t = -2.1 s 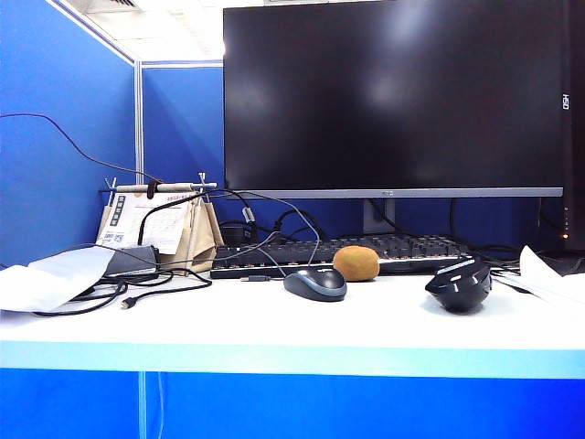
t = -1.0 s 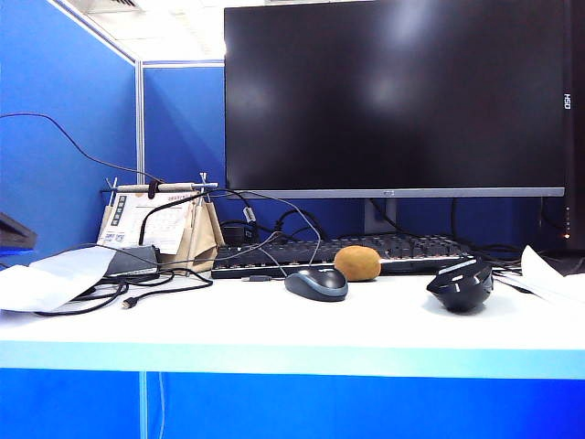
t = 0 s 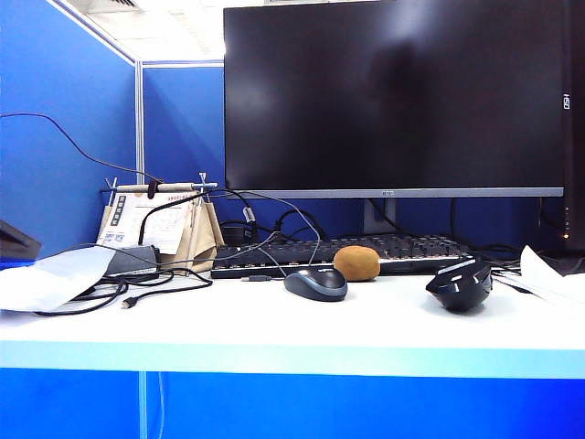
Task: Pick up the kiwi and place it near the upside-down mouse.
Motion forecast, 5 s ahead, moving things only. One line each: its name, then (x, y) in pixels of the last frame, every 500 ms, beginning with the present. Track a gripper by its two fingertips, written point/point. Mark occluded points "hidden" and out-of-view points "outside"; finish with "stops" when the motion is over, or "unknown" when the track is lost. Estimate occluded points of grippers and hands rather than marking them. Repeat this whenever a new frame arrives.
brown kiwi: (356, 262) (356, 262) (356, 262) (356, 262) (350, 262) (333, 261) (329, 262) (331, 262) (331, 260) (334, 192) (350, 79)
robot's left gripper: (29, 255)/(29, 255) (29, 253)/(29, 253) (32, 239)/(32, 239) (66, 43)/(66, 43) (125, 46)/(125, 46) (114, 60)/(114, 60) (95, 78)/(95, 78) (96, 76)/(96, 76) (102, 71)/(102, 71) (104, 69)/(104, 69) (133, 36)/(133, 36)
robot's right gripper: outside outside (348, 123)/(376, 130) (346, 178)/(380, 184) (338, 213)/(375, 222) (307, 267)/(349, 280) (301, 260)/(344, 269) (300, 267)/(343, 277) (304, 265)/(336, 273) (305, 195)/(336, 203) (321, 79)/(354, 90)

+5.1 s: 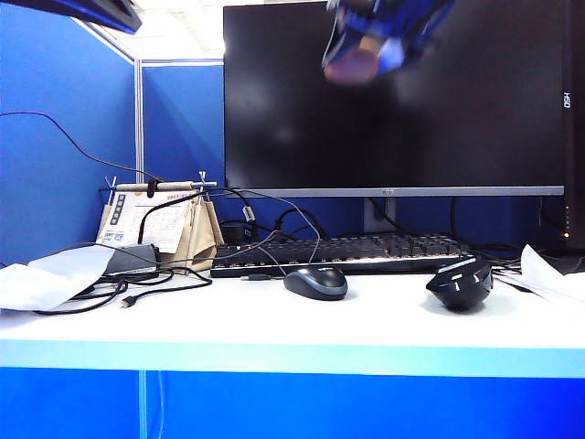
brown kiwi: (353, 61) hidden hidden (498, 71) (472, 199) (471, 223) (484, 250) (488, 291) (483, 303) stops
robot's left gripper: (139, 27)/(139, 27) (146, 16)/(146, 16) (151, 8)/(151, 8) (151, 9)/(151, 9) (152, 6)/(152, 6) (148, 70)/(148, 70) (157, 107)/(157, 107) (133, 139)/(133, 139) (121, 186)/(121, 186) (112, 216)/(112, 216) (102, 241)/(102, 241)
robot's right gripper: (326, 63)/(359, 75) outside outside (459, 77)/(510, 93) (431, 202)/(480, 210) (432, 220)/(482, 226) (446, 249)/(497, 255) (451, 308)/(503, 312) (445, 311)/(496, 315) (439, 310)/(494, 319) (433, 316)/(504, 326)

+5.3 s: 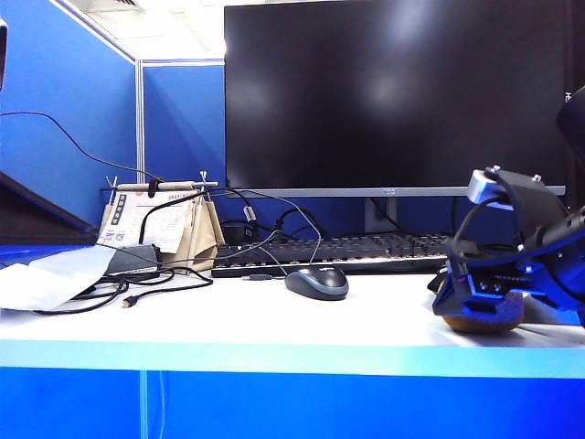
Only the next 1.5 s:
robot's left gripper: (103, 236)/(103, 236) (102, 231)/(102, 231) (100, 233)/(100, 233) (90, 266)/(90, 266)
robot's right gripper: (434, 313)/(505, 323) (443, 189)/(513, 202) outside outside

